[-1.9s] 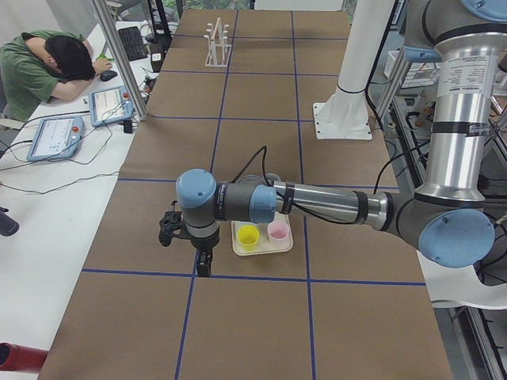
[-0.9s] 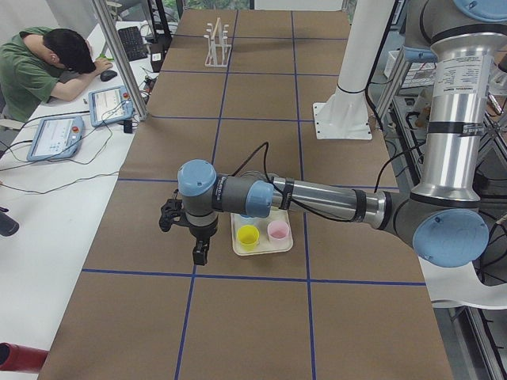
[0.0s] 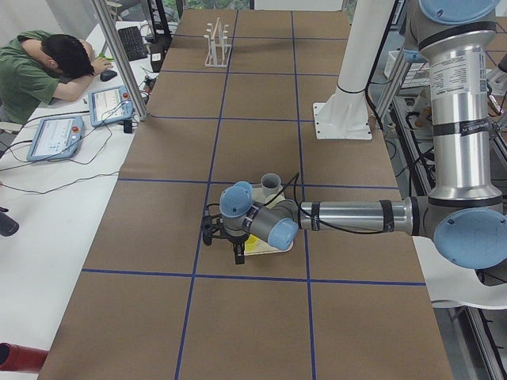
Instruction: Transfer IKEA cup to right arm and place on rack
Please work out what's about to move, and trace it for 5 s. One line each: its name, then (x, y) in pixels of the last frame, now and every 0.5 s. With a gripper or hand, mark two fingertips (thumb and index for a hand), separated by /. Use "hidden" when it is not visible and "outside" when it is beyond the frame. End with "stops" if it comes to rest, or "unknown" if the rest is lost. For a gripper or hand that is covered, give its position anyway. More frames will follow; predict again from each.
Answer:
yellow cup: (248, 237) (248, 237) (248, 237) (245, 237) (225, 237) (210, 198) (194, 159) (182, 122) (199, 98) (215, 74) (228, 55)
robot's left gripper: (240, 259)/(239, 234) (249, 258)/(248, 235) (252, 257)/(251, 242) (252, 244)/(252, 243) (228, 238)/(228, 237) (187, 222)/(186, 221) (181, 184)/(180, 183) (193, 131)/(192, 130) (215, 89)/(214, 88) (229, 69)/(229, 69) (236, 62)/(235, 61)
robot's right gripper: (242, 2)/outside (241, 2)/outside (240, 1)/outside (240, 0)/outside outside (227, 8)/(228, 5) (218, 24)/(221, 22) (218, 39)/(223, 43) (225, 39)/(230, 51) (225, 39)/(232, 54) (225, 44)/(233, 59)

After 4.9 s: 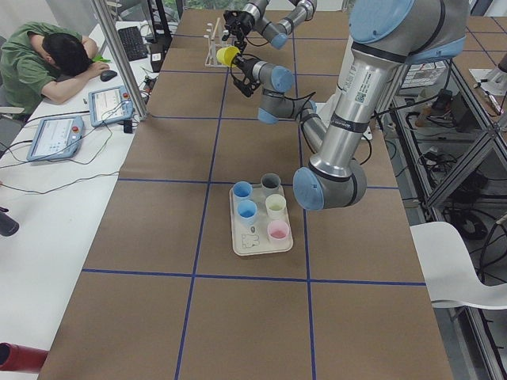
yellow cup: (227, 55) (230, 55) (232, 54) (234, 54) (232, 52) (229, 49) (219, 32) (210, 13) (218, 11) (227, 10) (228, 11)
robot's left gripper: (235, 63)/(234, 62) (239, 60)/(239, 59) (240, 58)/(240, 58) (242, 59)/(241, 59) (245, 60)/(242, 57) (250, 65)/(239, 51) (248, 70)/(239, 54) (247, 84)/(240, 64) (239, 93)/(233, 72) (235, 103)/(229, 82) (234, 105)/(228, 85)
robot's right gripper: (225, 43)/(232, 58) (226, 45)/(234, 60) (227, 47)/(235, 62) (227, 49)/(235, 64) (227, 54)/(232, 65) (221, 50)/(226, 61) (202, 29)/(207, 38) (201, 7)/(204, 11) (214, 1)/outside (220, 7)/(222, 1) (222, 15)/(223, 9)

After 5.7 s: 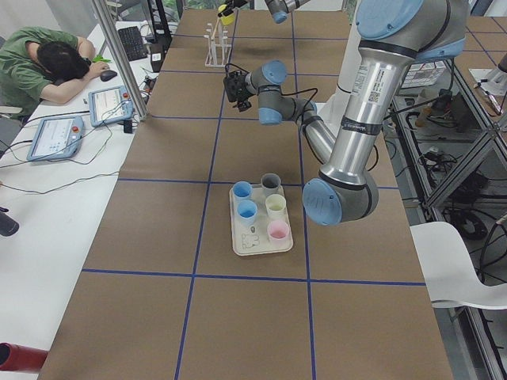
yellow cup: (227, 15) (226, 17) (225, 19) (226, 23) (227, 27) (229, 32) stops
hand on the left: (101, 63)/(110, 66) (101, 63)/(111, 66) (101, 59)/(110, 62) (100, 58)/(109, 59) (98, 57)/(106, 57) (97, 57)/(104, 55) (97, 57)/(104, 56) (97, 57)/(105, 57) (97, 58)/(106, 59) (99, 60)/(108, 62) (100, 63)/(110, 66)
robot's left gripper: (234, 106)/(228, 85) (234, 108)/(228, 87) (234, 109)/(229, 88) (234, 109)/(228, 89) (225, 119)/(220, 98) (225, 165)/(222, 144) (254, 213)/(251, 191) (277, 237)/(273, 215) (284, 246)/(280, 224) (284, 249)/(280, 229) (282, 247)/(279, 234)
robot's right gripper: (219, 17)/(221, 11) (219, 19)/(220, 13) (218, 21)/(219, 15) (218, 22)/(220, 13) (218, 15)/(219, 7) (220, 15)/(221, 10) (223, 23)/(226, 25) (226, 30)/(230, 33) stops

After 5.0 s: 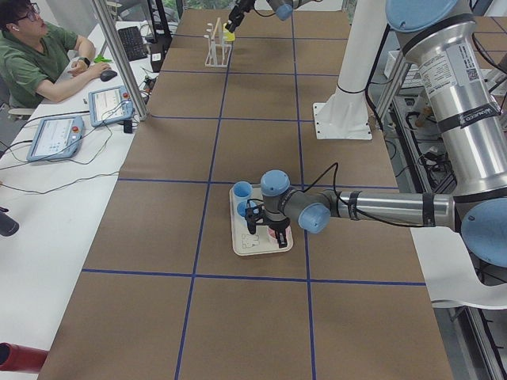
pink cup: (278, 233) (278, 232) (279, 230) (263, 222) (227, 190) (191, 158) (192, 123) (201, 94) (213, 78) (225, 62) (232, 53)
green-handled tool: (101, 59) (100, 59) (100, 59) (96, 55) (94, 54) stops
hand on the left: (101, 63)/(110, 66) (99, 63)/(108, 66) (97, 63)/(105, 66) (93, 60)/(100, 59) (91, 59)/(99, 59) (89, 59)/(98, 59) (87, 59)/(95, 58) stops
robot's left gripper: (282, 247)/(279, 234) (282, 243)/(281, 240) (282, 237)/(282, 237) (269, 232)/(269, 231) (228, 216)/(228, 215) (193, 168)/(193, 168) (198, 121)/(198, 120) (209, 98)/(208, 97) (218, 80)/(218, 80) (233, 64)/(232, 64) (242, 58)/(241, 58)
robot's right gripper: (228, 31)/(231, 34) (228, 31)/(231, 34) (227, 30)/(231, 34) (227, 30)/(231, 33) (227, 30)/(231, 33) (227, 30)/(231, 34) (228, 31)/(232, 37) (227, 32)/(233, 41) (229, 32)/(235, 44) (232, 32)/(238, 47) (232, 34)/(238, 49)

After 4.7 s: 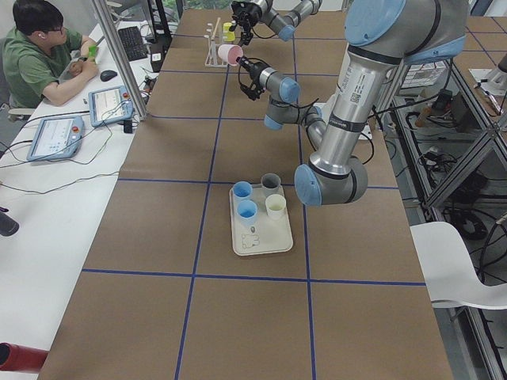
pink cup: (231, 55) (233, 52) (236, 50) (239, 49) (242, 48) (243, 46) (244, 45) (242, 42) (236, 37) (223, 28) (210, 18)
green-handled tool: (93, 52) (92, 52) (92, 52) (90, 53) (91, 54) (95, 55) (100, 57) stops
hand on the left: (86, 61)/(94, 61) (86, 61)/(93, 60) (85, 61)/(93, 60) (85, 60)/(92, 59) (85, 60)/(93, 59) (88, 60)/(95, 60) (90, 61)/(98, 61) (96, 63)/(104, 64) (105, 66)/(115, 70) stops
robot's left gripper: (238, 60)/(238, 60) (243, 56)/(243, 55) (243, 55)/(243, 55) (247, 54)/(247, 54) (250, 52)/(250, 52) (251, 50)/(250, 49) (251, 49)/(251, 49) (255, 48)/(249, 42) (257, 52)/(247, 40) (256, 53)/(247, 39) (254, 58)/(249, 38)
robot's right gripper: (232, 33)/(238, 49) (232, 34)/(239, 50) (233, 35)/(240, 51) (234, 36)/(240, 51) (234, 37)/(241, 52) (234, 38)/(241, 53) (234, 38)/(241, 53) (235, 42)/(239, 53) (228, 35)/(232, 46) (209, 23)/(213, 33) (199, 14)/(203, 19)

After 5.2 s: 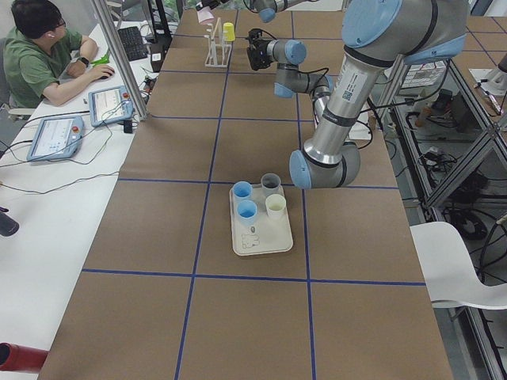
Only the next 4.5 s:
pink cup: (205, 14) (213, 15) (220, 15) (226, 18) (227, 21) (226, 23) (226, 24) (226, 27) (226, 30) (226, 34)
robot's left gripper: (253, 60)/(247, 39) (242, 69)/(237, 48) (235, 79)/(229, 58) (234, 85)/(229, 64) (235, 86)/(230, 66) stops
robot's right gripper: (198, 12)/(202, 14) (207, 11)/(211, 7) (214, 13)/(217, 7) (220, 21)/(222, 14) (221, 23)/(223, 16) (220, 25)/(222, 18) stops

